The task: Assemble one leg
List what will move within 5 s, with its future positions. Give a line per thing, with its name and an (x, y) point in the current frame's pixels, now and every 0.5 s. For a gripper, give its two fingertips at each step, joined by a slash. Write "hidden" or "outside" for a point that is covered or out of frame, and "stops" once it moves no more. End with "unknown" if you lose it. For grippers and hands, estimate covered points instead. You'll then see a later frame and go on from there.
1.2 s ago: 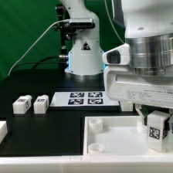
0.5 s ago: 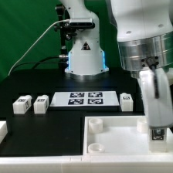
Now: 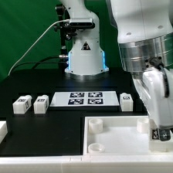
gripper: (155, 124)/(165, 138) (148, 125)/outside (140, 129)/outside (147, 128)/(171, 131) (149, 126)/(159, 132) (155, 126)/(153, 134) (153, 123)/(169, 136) (144, 126)/outside (138, 129)/(171, 132) (149, 128)/(162, 133) (151, 127)/(155, 135)

